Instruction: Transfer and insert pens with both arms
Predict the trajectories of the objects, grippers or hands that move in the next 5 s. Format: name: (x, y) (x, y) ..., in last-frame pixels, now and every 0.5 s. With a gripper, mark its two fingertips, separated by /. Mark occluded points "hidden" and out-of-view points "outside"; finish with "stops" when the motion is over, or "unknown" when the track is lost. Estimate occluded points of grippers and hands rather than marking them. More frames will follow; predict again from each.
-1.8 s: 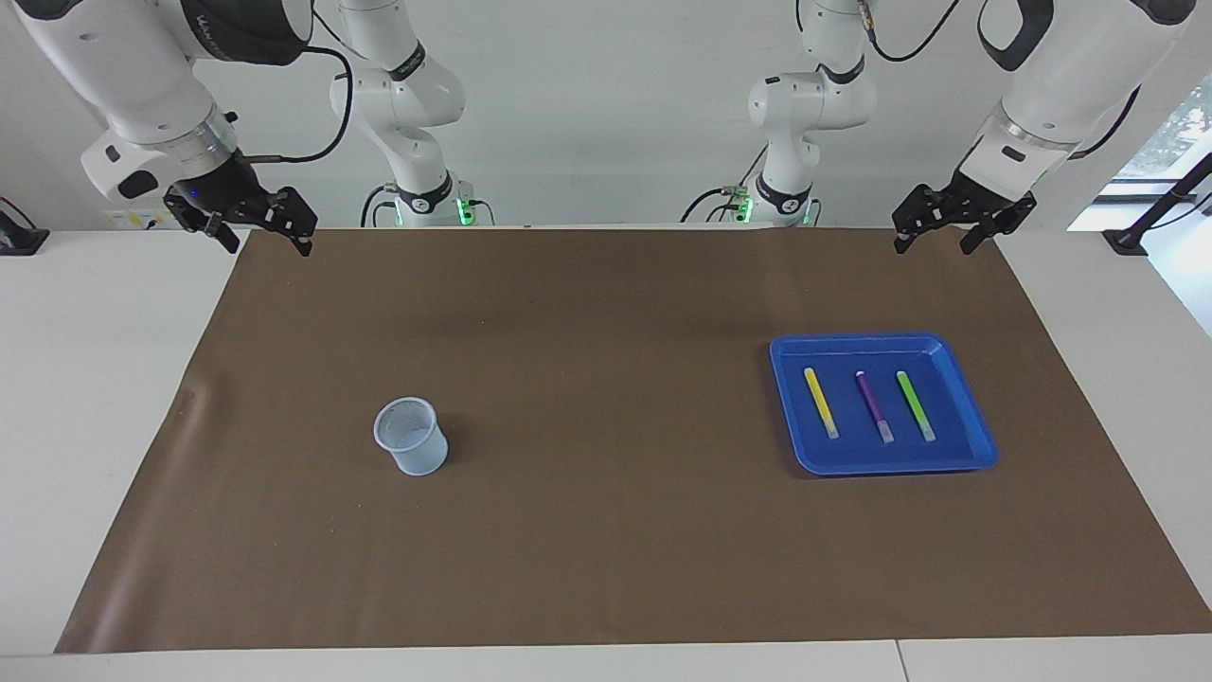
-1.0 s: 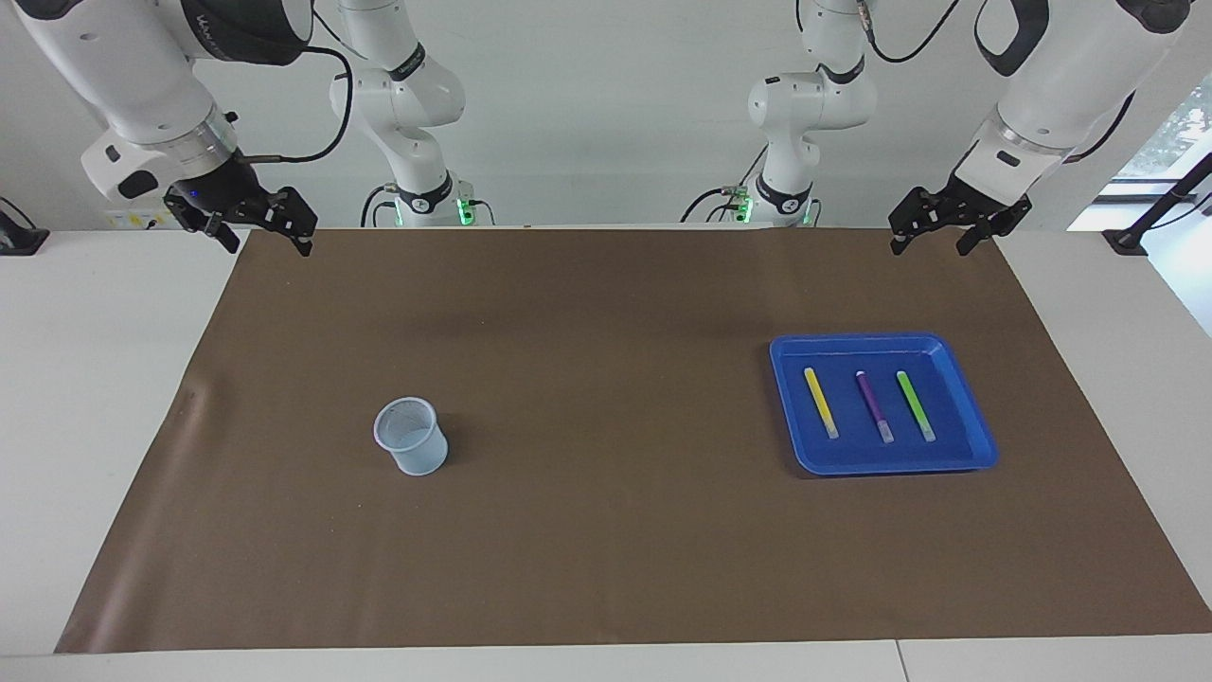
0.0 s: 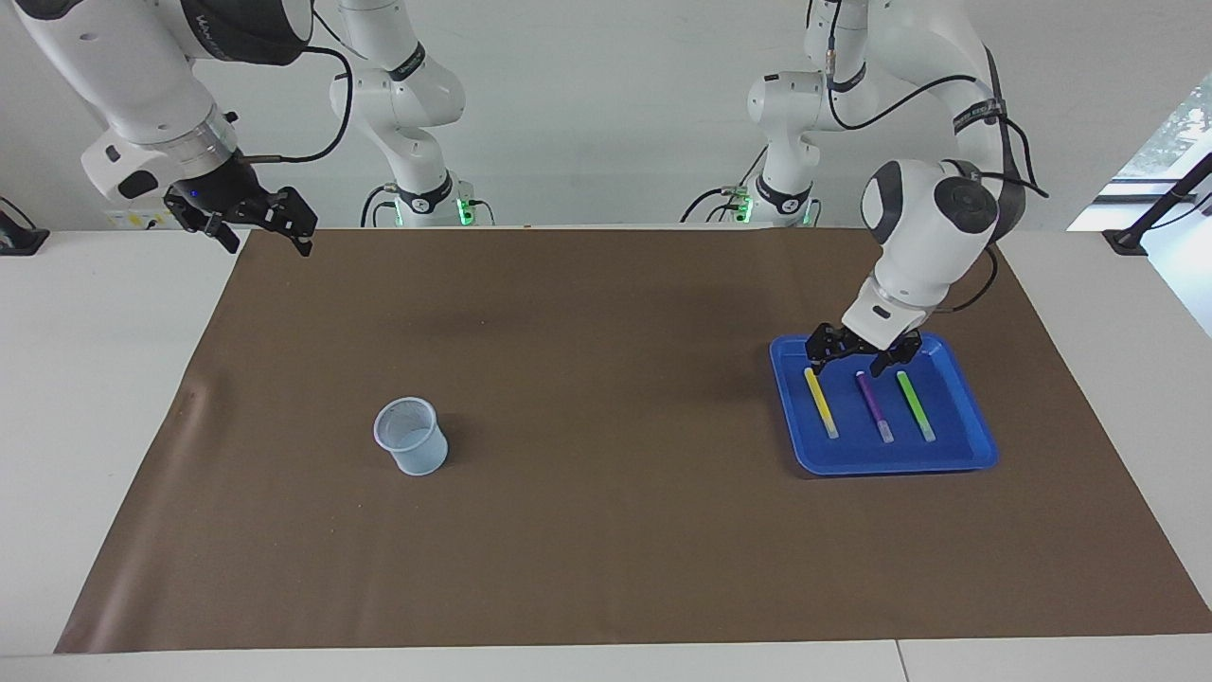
yellow pen: (820, 404) (820, 404) (820, 404) (824, 403) (834, 390) (830, 367) (757, 352) (670, 337) (604, 323) (581, 314) (575, 313)
robot's left gripper: (818, 370)/(872, 371) (820, 403)/(872, 403) (810, 417)/(859, 416) (822, 421)/(840, 421) (829, 416)/(838, 415) (844, 382)/(852, 379) (770, 372)/(774, 366) (685, 355)/(687, 348) (619, 341)/(620, 334) (596, 330)/(597, 323) (590, 329)/(591, 322)
robot's right gripper: (237, 247)/(304, 250) (237, 247)/(304, 250) (237, 247)/(304, 250) (237, 247)/(304, 250) (235, 245)/(301, 248) (282, 245)/(347, 240) (375, 258)/(421, 241) (453, 267)/(483, 250) (525, 275)/(551, 263) (522, 301)/(549, 292) (528, 300)/(555, 290)

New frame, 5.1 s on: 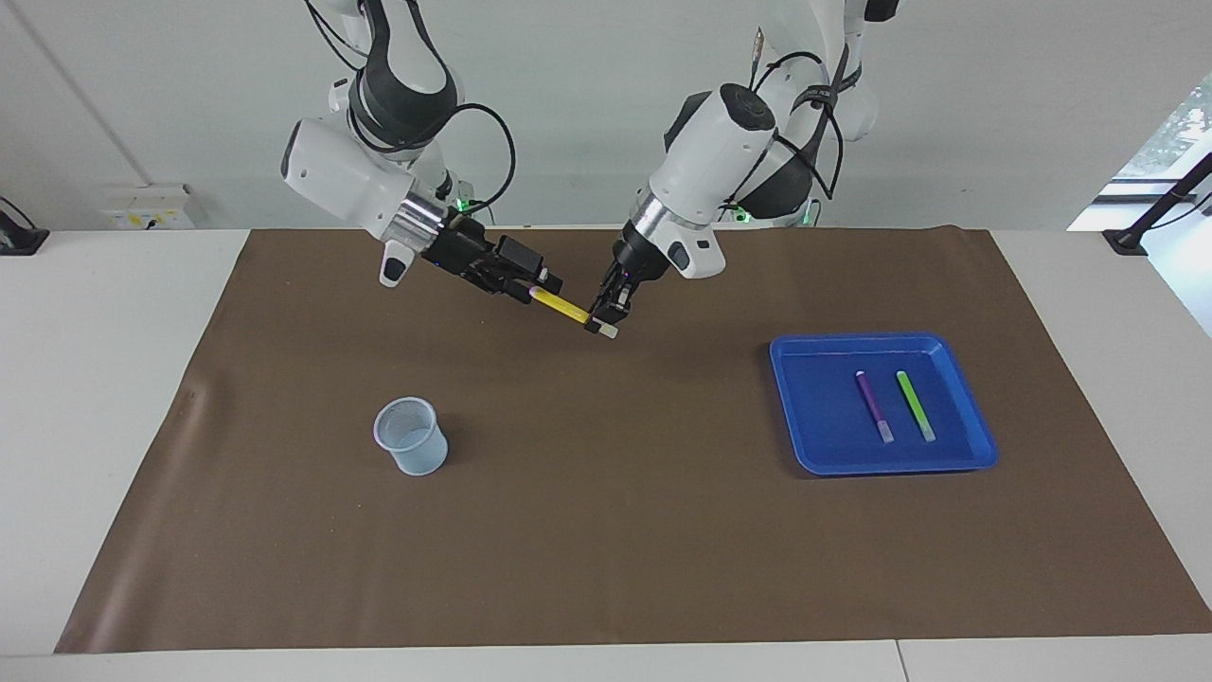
yellow pen: (574, 313) (572, 315) (572, 316) (572, 316) (573, 316) (576, 316) (574, 316) (488, 336) (408, 372) (379, 403) (396, 418)
robot's left gripper: (590, 329)/(591, 322) (590, 332)/(591, 325) (590, 332)/(591, 325) (590, 333)/(591, 326) (590, 333)/(591, 326) (592, 334)/(593, 327) (590, 339)/(593, 320) (608, 347)/(634, 318) (706, 383)/(747, 368) (812, 395)/(862, 393) (850, 406)/(899, 406)
robot's right gripper: (532, 298)/(559, 289) (542, 296)/(566, 287) (548, 298)/(564, 291) (543, 306)/(560, 301) (546, 306)/(562, 300) (551, 307)/(558, 305) (550, 307)/(556, 305) (464, 325)/(475, 322) (338, 359)/(352, 355) (356, 396)/(370, 392) (386, 411)/(399, 407)

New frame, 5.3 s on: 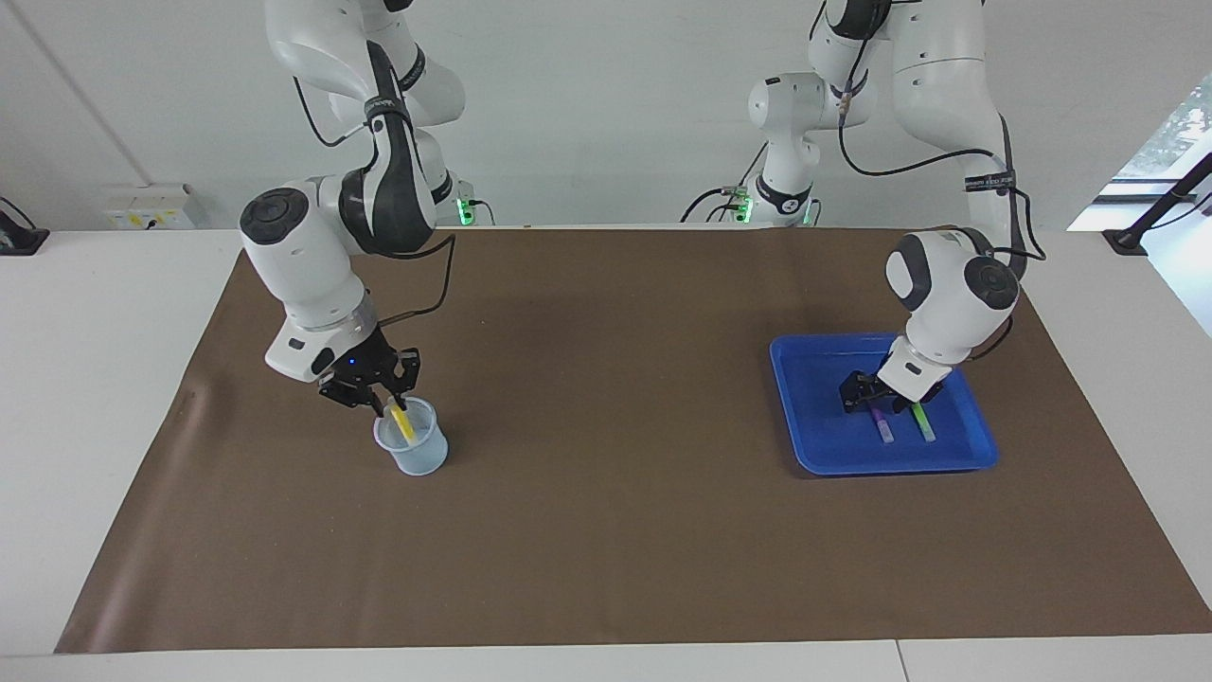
purple pen: (873, 407) (873, 407) (852, 390) (812, 373) (726, 366) (660, 367) (642, 365) stops
robot's left gripper: (849, 411)/(894, 411) (867, 418)/(882, 417) (865, 407)/(873, 406) (818, 386)/(823, 381) (731, 375)/(734, 368) (665, 380)/(664, 373) (648, 375)/(648, 368) stops
robot's right gripper: (383, 412)/(402, 406) (366, 414)/(414, 398) (444, 390)/(493, 369) (531, 359)/(574, 346) (572, 357)/(607, 349) (607, 346)/(640, 337) (609, 345)/(636, 338) (601, 352)/(623, 347) (603, 351)/(624, 346) (609, 353)/(616, 351) (608, 353)/(616, 351)

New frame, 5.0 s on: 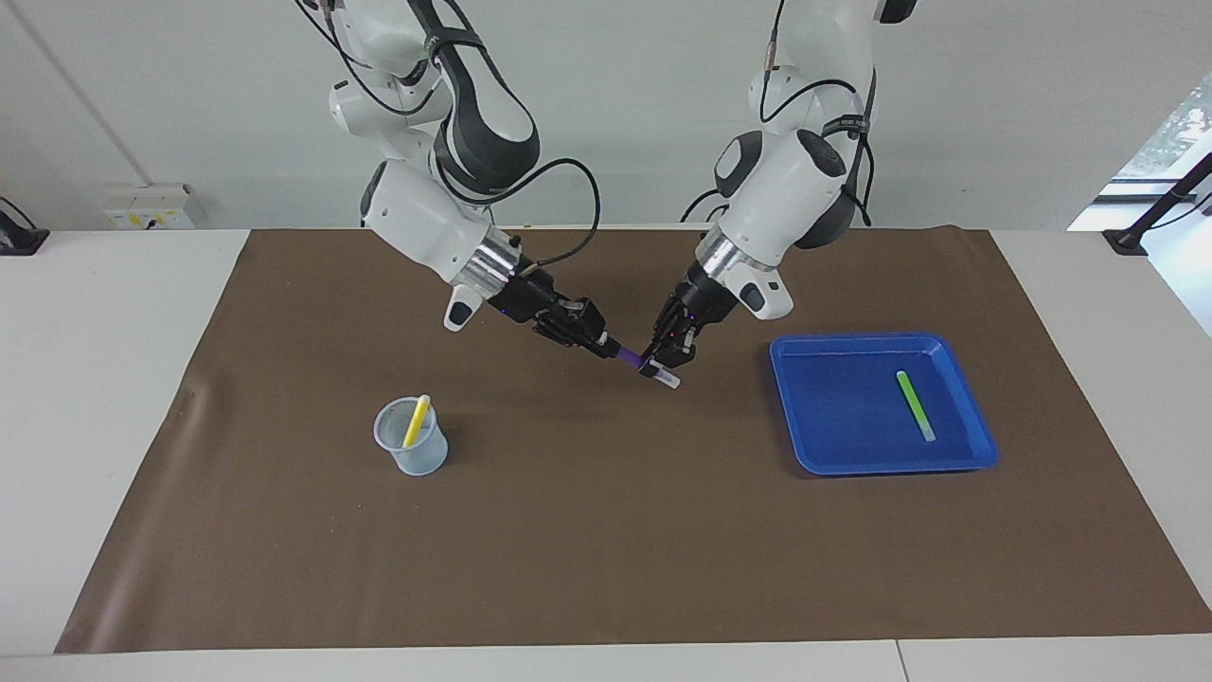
purple pen: (638, 362) (624, 360) (516, 365) (414, 385) (395, 400) (399, 422) (404, 435) stops
green pen: (915, 405) (915, 405) (915, 405) (915, 405) (915, 405) (915, 405) (913, 405) (912, 405) (862, 392) (792, 376) (717, 370)
robot's left gripper: (645, 374)/(644, 367) (642, 381)/(644, 349) (663, 386)/(687, 359) (777, 401)/(821, 391) (880, 400)/(931, 399) (896, 404)/(943, 401) (903, 406)/(923, 405) (905, 405)/(913, 404) (879, 386)/(886, 383) (787, 380)/(790, 374) (703, 367)/(705, 360)
robot's right gripper: (608, 353)/(616, 351) (599, 351)/(607, 349) (492, 359)/(504, 356) (392, 383)/(406, 378) (379, 394)/(392, 389) (375, 396)/(389, 391) (376, 395)/(423, 376) (442, 378)/(494, 354) (513, 363)/(559, 348) (560, 366)/(596, 358) (589, 353)/(617, 350)

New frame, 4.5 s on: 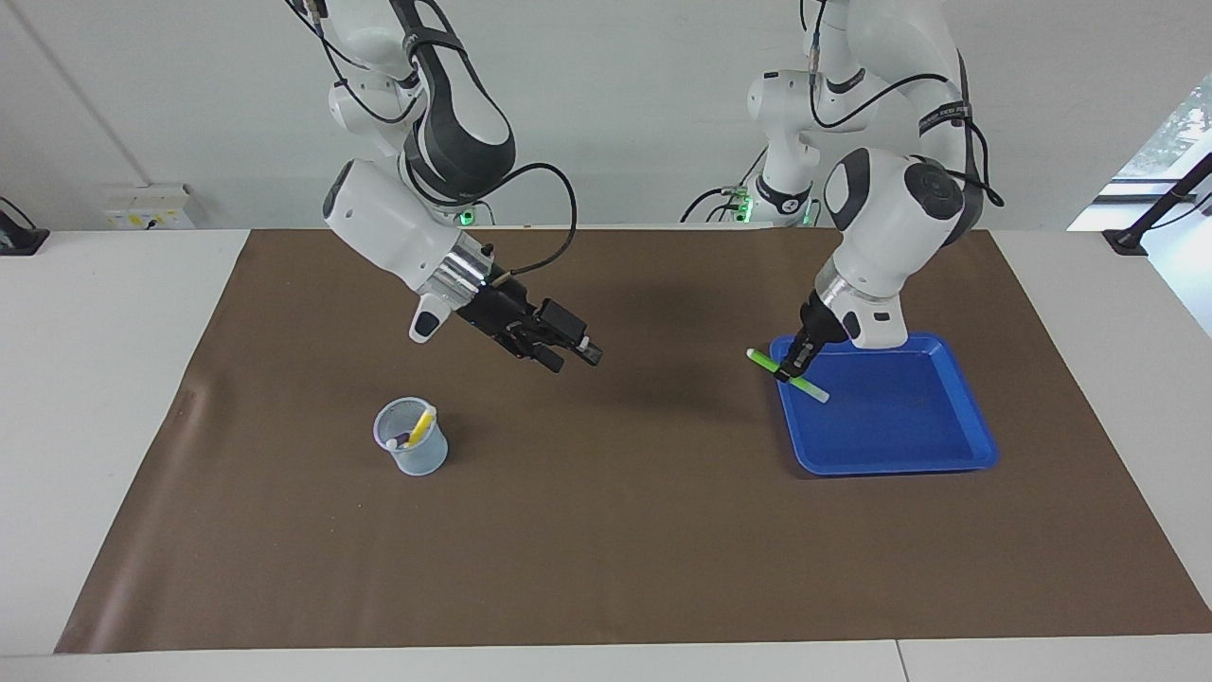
green pen: (788, 375) (713, 370) (667, 362) (648, 357) (645, 356) (639, 355) (557, 357) (409, 377) (393, 408) (401, 413) (406, 421)
robot's left gripper: (782, 379)/(786, 373) (700, 367)/(701, 360) (658, 367)/(657, 360) (639, 359)/(639, 352) (641, 360)/(640, 353) (640, 362)/(640, 352) (663, 378)/(678, 348) (762, 396)/(800, 379) (843, 389)/(892, 380) (879, 328)/(934, 323) (924, 284)/(984, 281)
robot's right gripper: (561, 366)/(597, 359) (590, 352)/(619, 349) (604, 341)/(631, 337) (613, 342)/(630, 340) (614, 345)/(624, 344) (616, 344)/(623, 344) (543, 347)/(552, 346) (396, 370)/(408, 365) (377, 399)/(390, 394) (382, 397)/(394, 392) (367, 399)/(406, 383)

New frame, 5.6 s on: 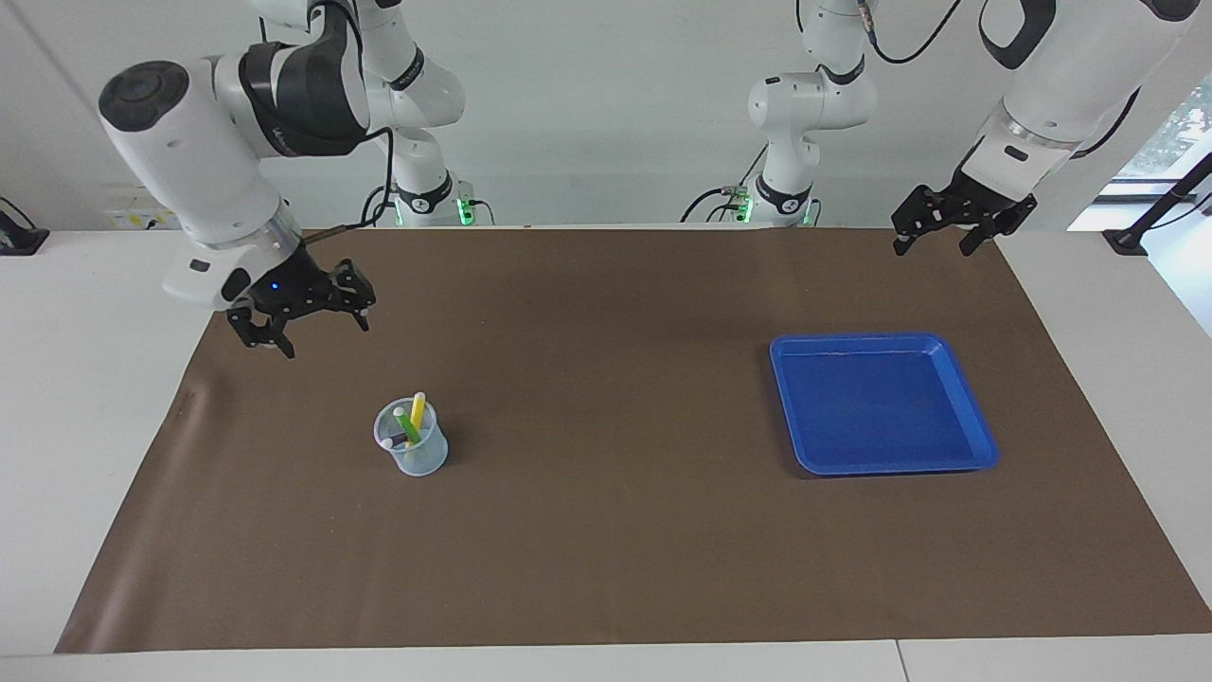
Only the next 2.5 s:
robot's right gripper: (294, 351)/(362, 327) (249, 257)/(325, 238) (223, 255)/(298, 242) (224, 245)/(296, 240) (228, 246)/(300, 242) (220, 251)/(290, 248)

